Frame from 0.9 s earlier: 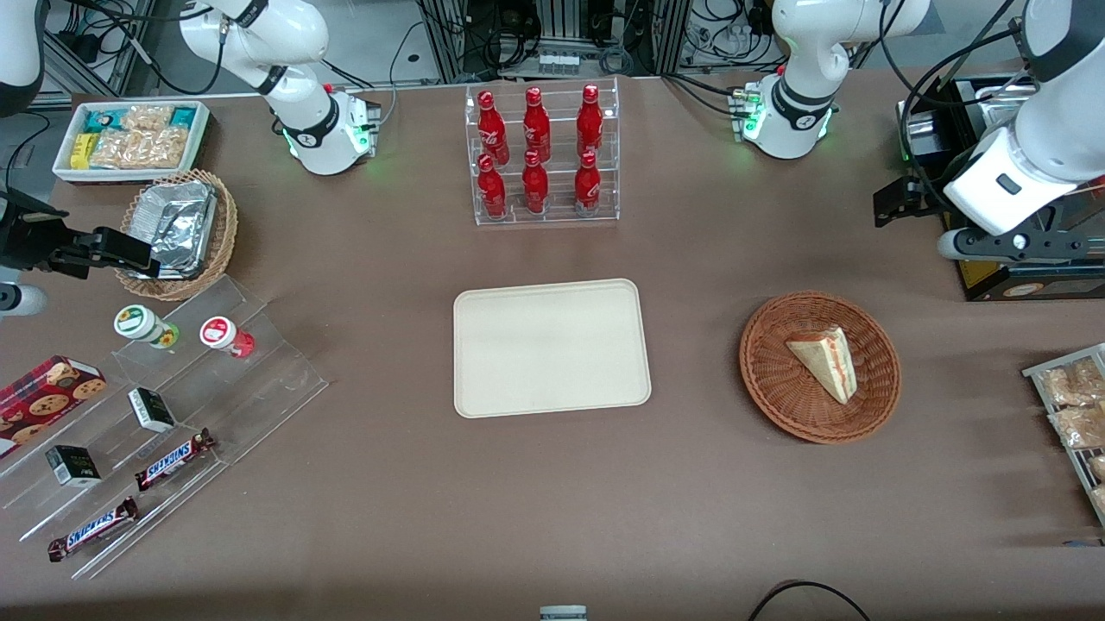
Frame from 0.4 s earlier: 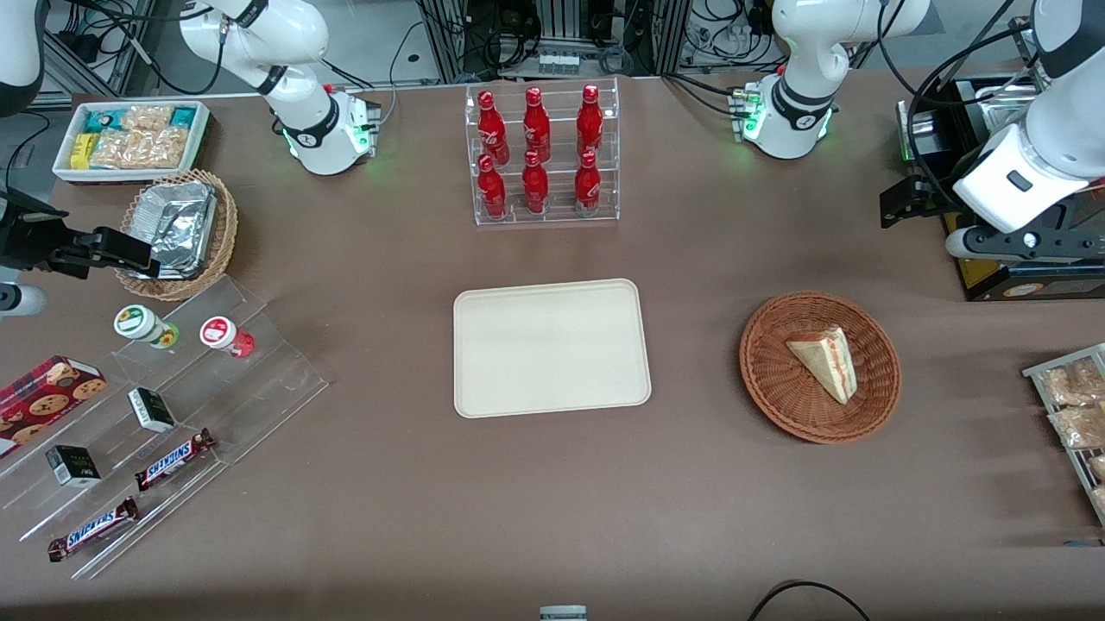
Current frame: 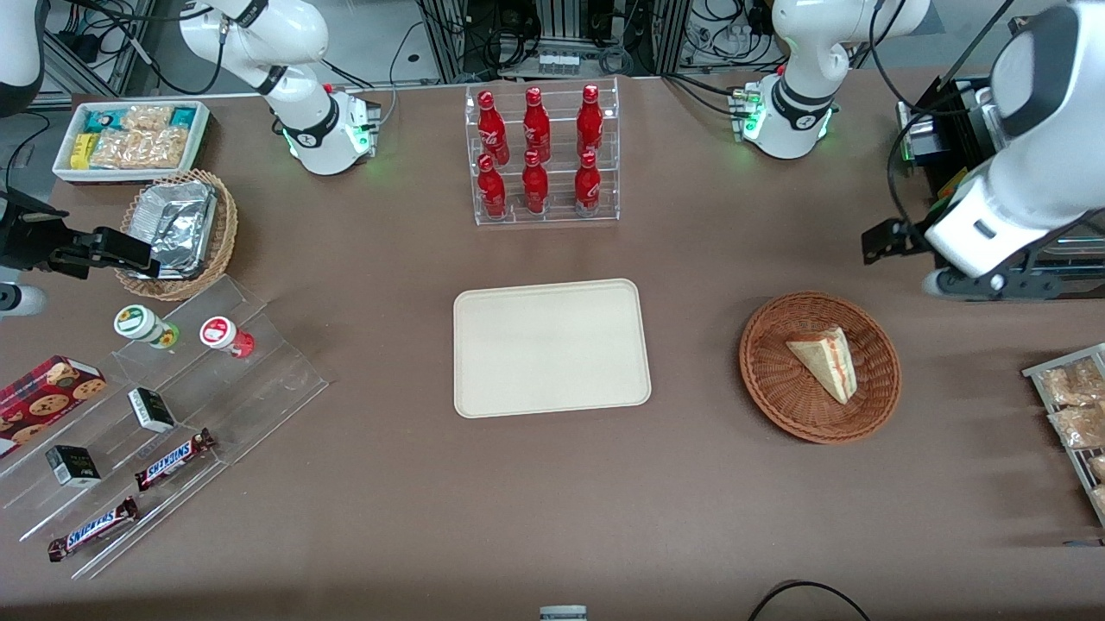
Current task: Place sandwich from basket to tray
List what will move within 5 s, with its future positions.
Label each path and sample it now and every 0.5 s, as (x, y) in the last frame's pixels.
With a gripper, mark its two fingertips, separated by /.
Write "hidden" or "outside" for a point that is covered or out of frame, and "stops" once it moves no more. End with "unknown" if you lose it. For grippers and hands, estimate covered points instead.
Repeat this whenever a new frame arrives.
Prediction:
triangular sandwich: (827, 361) (827, 361) (827, 361) (827, 361) (827, 361) (827, 361) (824, 360) (770, 356) (715, 352) (652, 351) (581, 352)
gripper: (867, 260)/(932, 263) (834, 312)/(891, 314) (823, 329)/(876, 330) (832, 343)/(875, 323) (820, 359)/(856, 332) (812, 362)/(847, 335) (817, 350)/(832, 339) (804, 333)/(812, 330) (723, 321)/(731, 319) (643, 320)/(652, 320) (574, 328)/(582, 327)

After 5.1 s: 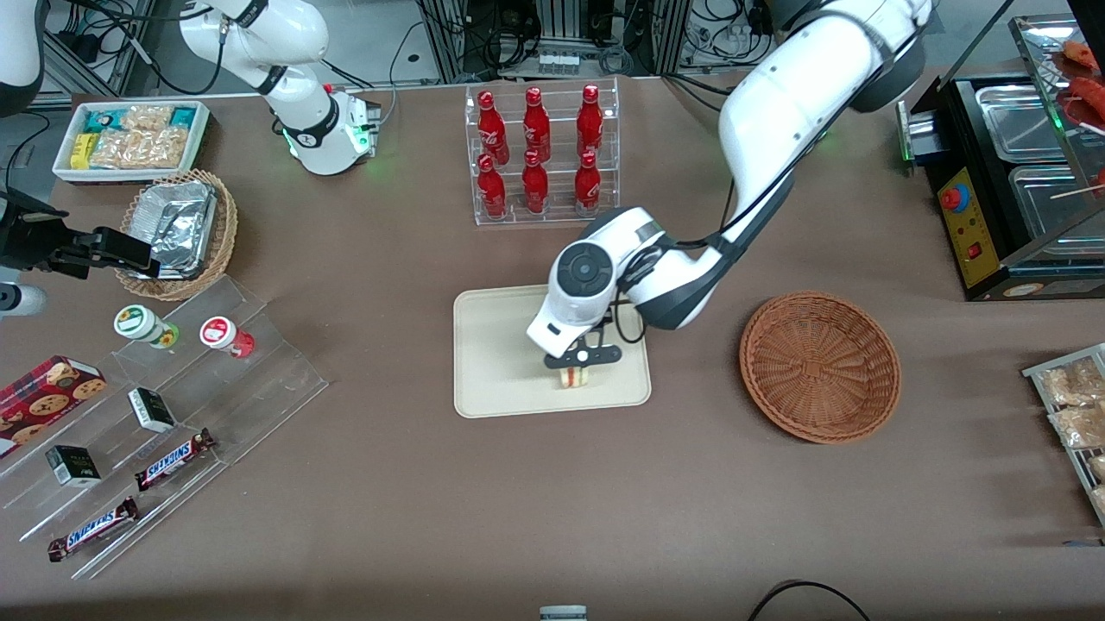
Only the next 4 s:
gripper: (569, 330)/(577, 329) (552, 329)/(559, 328) (545, 332)/(570, 328) (536, 335)/(584, 327) (571, 350)/(623, 338) (666, 353)/(724, 349) (730, 325)/(792, 325) (801, 292)/(866, 296) (874, 242)/(943, 248)

